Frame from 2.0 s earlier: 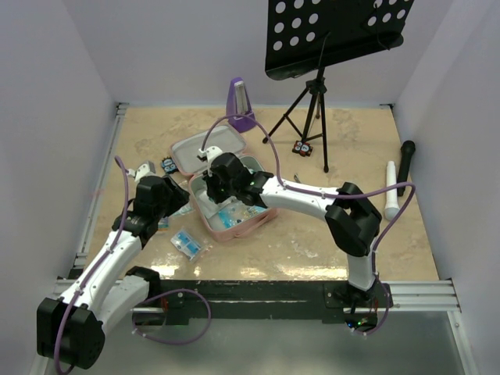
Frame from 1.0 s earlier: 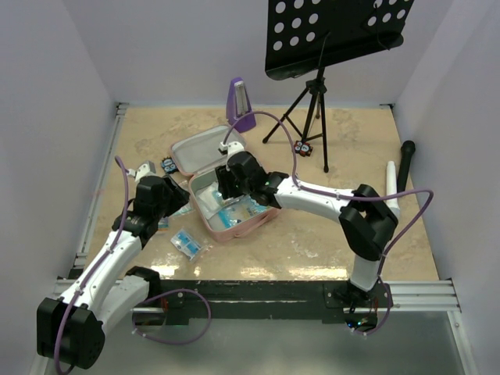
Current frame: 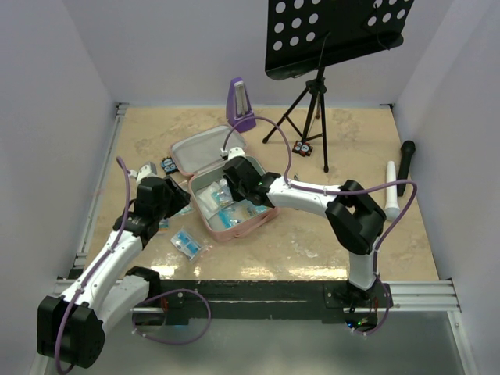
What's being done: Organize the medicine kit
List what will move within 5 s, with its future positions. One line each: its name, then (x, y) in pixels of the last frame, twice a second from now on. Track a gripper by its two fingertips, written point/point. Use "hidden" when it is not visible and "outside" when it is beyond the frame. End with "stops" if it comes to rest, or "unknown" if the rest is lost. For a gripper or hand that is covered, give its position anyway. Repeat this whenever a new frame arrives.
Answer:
robot's left gripper: (177, 202)/(189, 195) (177, 204)/(189, 196) (177, 204)/(189, 197) (177, 203)/(189, 196) (177, 202)/(188, 195) (176, 203)/(187, 195) (175, 203)/(187, 195) (172, 205)/(184, 197) (158, 195)/(170, 186) (149, 197)/(160, 186) (163, 198)/(174, 189)
robot's right gripper: (233, 191)/(236, 190) (225, 190)/(225, 190) (218, 194)/(221, 192) (219, 190)/(233, 184) (227, 201)/(227, 201) (228, 210)/(228, 210) (222, 204)/(222, 204) (220, 202)/(220, 202) (226, 191)/(230, 189) (242, 190)/(249, 187) (284, 166)/(300, 168)

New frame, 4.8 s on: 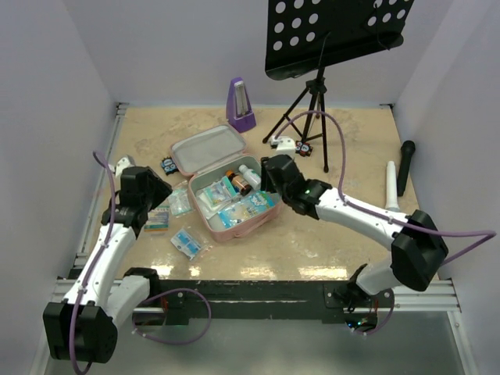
black-handled scissors: hidden (300, 193) (300, 193) (300, 193) (300, 198) (296, 202) (283, 198) (270, 195) (255, 196) (237, 206) (240, 209)
robot's left gripper: (158, 195)/(169, 186) (175, 195)/(186, 188) (181, 200)/(192, 193) (184, 202)/(194, 196) (184, 202)/(195, 195) (185, 203)/(195, 196) stops
robot's right gripper: (264, 176)/(276, 175) (286, 174)/(302, 175) (297, 189)/(310, 192) (298, 192)/(308, 193) (298, 192)/(302, 192) (301, 198)/(304, 199) (300, 200)/(303, 201) (278, 179)/(282, 179) (251, 183)/(255, 183) (237, 197)/(240, 199) (249, 203)/(250, 205)

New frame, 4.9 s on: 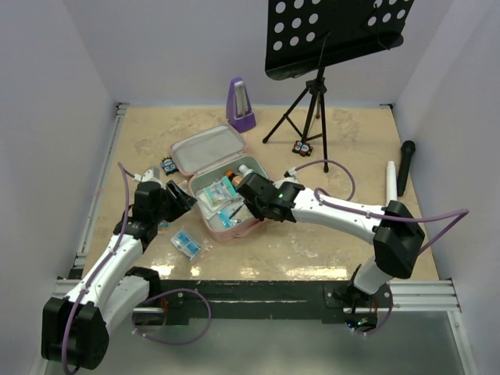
robot's right gripper: (248, 202)/(250, 205) (250, 199)/(250, 199) (295, 151)/(310, 164) (290, 177)/(307, 183) (288, 184)/(302, 187) (290, 185)/(300, 187) (294, 186)/(298, 187) (277, 174)/(282, 175) (257, 190)/(262, 190) (253, 189)/(258, 189) (248, 191)/(249, 191)

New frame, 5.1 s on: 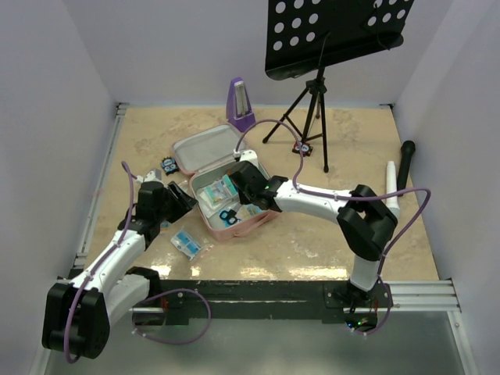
pink medicine case: (227, 182) (227, 182) (227, 182) (227, 183) (230, 189) (234, 195) (234, 195) (234, 195) (234, 196) (233, 200) (229, 196)
black-handled scissors: (235, 210) (235, 210) (235, 210) (235, 211) (239, 218) (243, 225) (243, 225) (243, 225) (244, 228) (247, 234) (250, 229)
small round copper tin: hidden hidden hidden hidden (253, 204) (258, 212) (258, 212) (258, 212) (259, 214) (261, 218) (261, 212)
clear packet with teal label: (218, 192) (218, 192) (218, 192) (218, 193) (222, 199) (226, 205) (226, 205) (226, 206) (228, 208) (229, 215) (231, 212)
robot's left gripper: (186, 208)/(196, 201) (185, 208)/(195, 201) (174, 194)/(185, 185) (173, 193)/(184, 184) (175, 191)/(187, 182) (186, 188)/(198, 177) (191, 188)/(202, 178) (196, 180)/(198, 178) (197, 183)/(198, 182) (196, 191)/(198, 190) (196, 194)/(197, 193)
robot's right gripper: (245, 193)/(246, 193) (237, 184)/(248, 182) (242, 204)/(248, 202) (252, 211)/(258, 209) (259, 217)/(265, 215) (265, 223)/(274, 221) (260, 209)/(277, 210) (272, 216)/(292, 224) (277, 223)/(293, 230) (291, 213)/(297, 216) (293, 203)/(297, 204)

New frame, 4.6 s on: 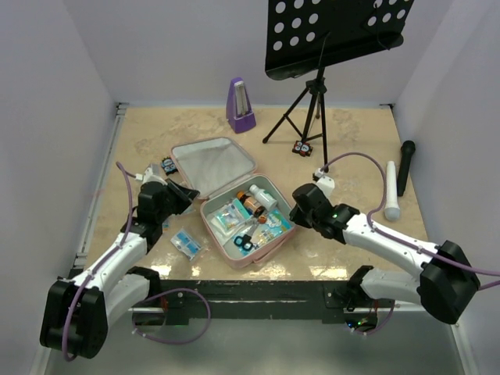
pink medicine case: (233, 201) (228, 194) (223, 187) (219, 184) (218, 184) (218, 185) (225, 188) (237, 192) (240, 193) stops
black-handled scissors: (248, 236) (251, 227) (254, 218) (255, 213) (255, 213) (256, 213) (263, 211) (277, 209) (283, 207) stops
small round copper tin: (262, 220) (261, 209) (260, 199) (259, 193) (259, 193) (259, 193) (265, 192) (275, 189) (279, 189) stops
clear packet with teal label: (230, 216) (231, 211) (233, 205) (233, 203) (232, 204) (233, 204) (240, 204) (252, 204) (258, 205) stops
robot's left gripper: (196, 193)/(198, 192) (195, 194)/(197, 193) (196, 196)/(198, 195) (192, 198)/(193, 197) (190, 199)/(191, 198) (190, 199)/(191, 198) (190, 205)/(195, 200) (181, 198)/(196, 189) (166, 196)/(181, 184) (160, 195)/(174, 181) (166, 193)/(177, 181)
robot's right gripper: (293, 213)/(297, 215) (293, 199)/(297, 200) (293, 183)/(297, 183) (286, 172)/(301, 173) (281, 174)/(301, 179) (273, 198)/(290, 201) (284, 199)/(289, 200) (302, 192)/(305, 192) (308, 185)/(311, 185) (303, 184)/(316, 184) (287, 171)/(304, 171)

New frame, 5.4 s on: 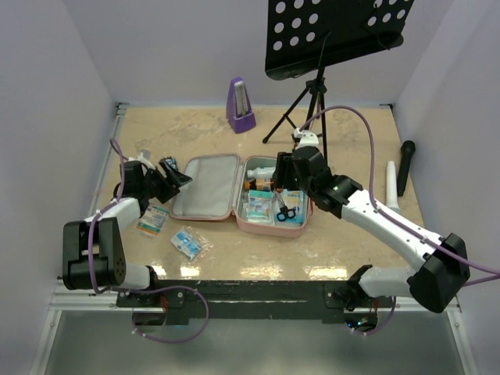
robot's left gripper: (179, 189)/(190, 179) (160, 191)/(173, 177) (162, 200)/(174, 185) (164, 201)/(174, 189) (161, 197)/(170, 184) (167, 199)/(177, 186) (185, 197)/(194, 187) (191, 191)/(194, 188) (196, 173)/(197, 173) (200, 172)/(200, 172) (200, 173)/(200, 173)
robot's right gripper: (274, 175)/(290, 175) (250, 190)/(265, 187) (236, 203)/(251, 199) (216, 216)/(233, 209) (193, 188)/(213, 182) (200, 192)/(220, 186) (205, 189)/(226, 183) (211, 180)/(232, 176) (199, 165)/(221, 161) (202, 159)/(223, 156) (194, 153)/(214, 150)

